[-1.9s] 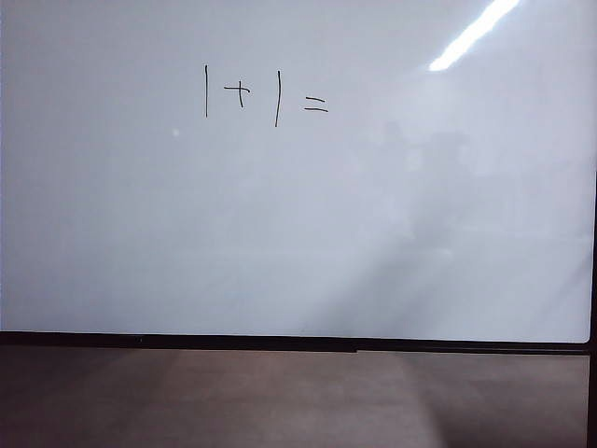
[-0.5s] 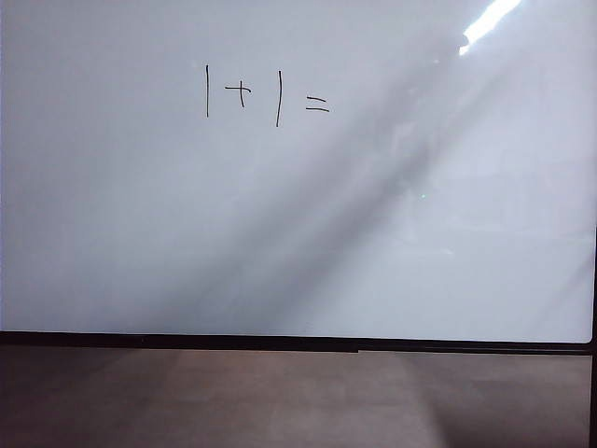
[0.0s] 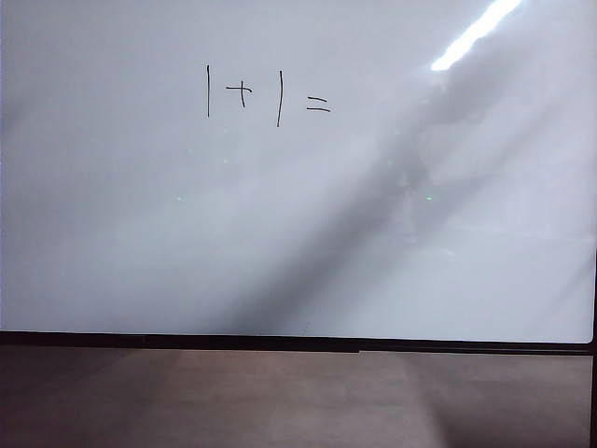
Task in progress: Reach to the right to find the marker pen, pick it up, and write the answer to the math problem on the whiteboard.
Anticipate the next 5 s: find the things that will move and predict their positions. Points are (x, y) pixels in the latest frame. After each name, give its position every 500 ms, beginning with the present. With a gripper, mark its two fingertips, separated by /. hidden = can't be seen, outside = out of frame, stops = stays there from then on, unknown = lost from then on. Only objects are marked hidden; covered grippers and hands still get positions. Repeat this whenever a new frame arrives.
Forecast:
black and white marker pen: hidden hidden hidden hidden hidden hidden hidden hidden (528, 34) (463, 45) (386, 58)
robot's left gripper: outside outside (335, 43)/(335, 43) (342, 66)/(342, 66) (340, 77)/(340, 77) (340, 77)/(340, 77) (339, 74)/(339, 74) outside outside outside (208, 26)/(208, 26)
robot's right gripper: outside outside outside outside outside outside outside outside (562, 15)/(573, 17) (406, 46)/(416, 46) (367, 49)/(375, 49)

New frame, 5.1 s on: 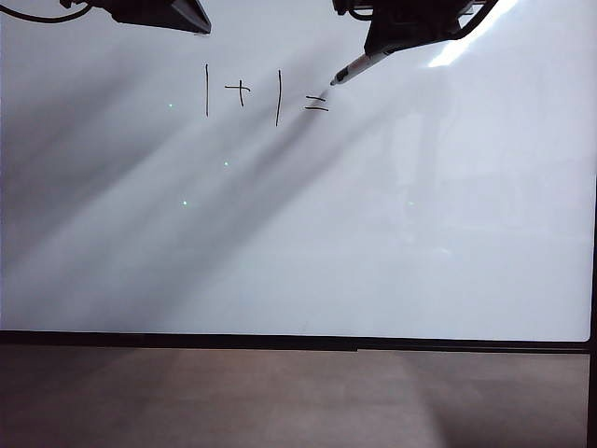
black and white marker pen: (369, 61) (380, 58) (380, 54) (384, 55) (392, 52) (405, 51) (412, 55) (417, 66) (419, 82) (397, 53) (394, 49)
robot's right gripper: (365, 56)/(373, 55) (375, 54)/(383, 53) (379, 49)/(387, 49) (388, 54)/(397, 53) (397, 49)/(406, 47) (412, 50)/(420, 48) (413, 49)/(422, 47) (418, 67)/(426, 65) (415, 78)/(424, 77) (395, 48)/(404, 47) (395, 44)/(404, 43)

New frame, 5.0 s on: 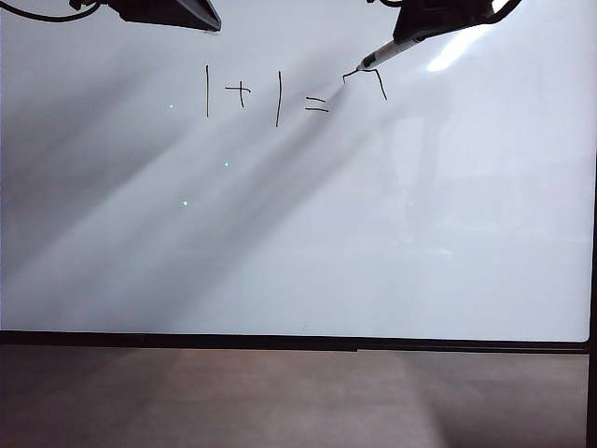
black and white marker pen: (394, 49) (391, 58) (385, 71) (385, 70) (386, 77) (391, 77) (390, 80) (407, 72) (415, 78) (415, 61) (407, 25)
robot's right gripper: (395, 44)/(404, 43) (391, 54)/(399, 53) (383, 71)/(391, 70) (382, 66)/(390, 65) (385, 73)/(394, 72) (386, 73)/(394, 72) (390, 78)/(398, 76) (410, 71)/(418, 69) (417, 79)/(426, 76) (421, 65)/(430, 63) (404, 25)/(413, 25)

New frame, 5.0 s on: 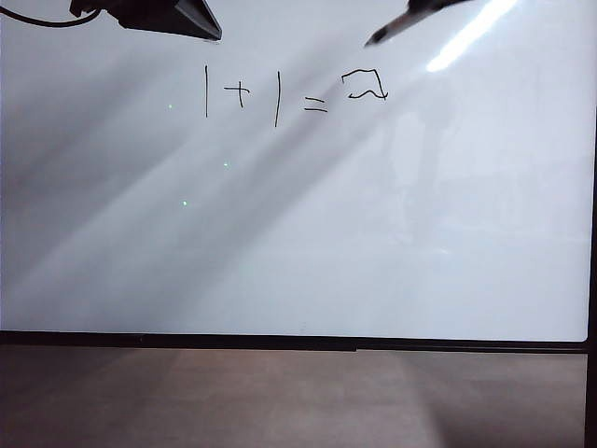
black and white marker pen: (409, 20) (390, 73) (389, 71) (386, 76) (385, 81) (389, 87) (391, 112) (389, 110) (393, 109) (406, 108) (416, 107)
robot's right gripper: (407, 17)/(416, 16) (387, 65)/(395, 64) (389, 66)/(397, 65) (384, 71)/(392, 70) (385, 73)/(393, 71) (389, 83)/(397, 81) (389, 109)/(397, 108) (387, 105)/(395, 104) (395, 107)/(403, 105) (410, 104)/(418, 102) (418, 104)/(427, 102)

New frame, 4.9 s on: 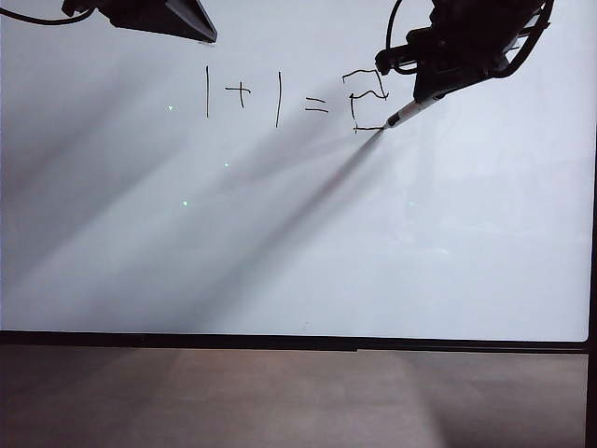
black and white marker pen: (415, 106) (420, 107) (432, 30) hidden hidden hidden hidden (433, 152) (441, 249) (478, 214) (569, 171)
robot's left gripper: (210, 39)/(210, 39) (210, 40)/(210, 40) (204, 30)/(204, 30) outside outside outside outside outside (7, 202)/(7, 202) (1, 200)/(1, 200) outside
robot's right gripper: (418, 104)/(426, 101) (422, 105)/(430, 102) (434, 26)/(443, 24) outside outside outside outside (455, 137)/(464, 139) (472, 251)/(478, 252) (484, 209)/(490, 212) outside

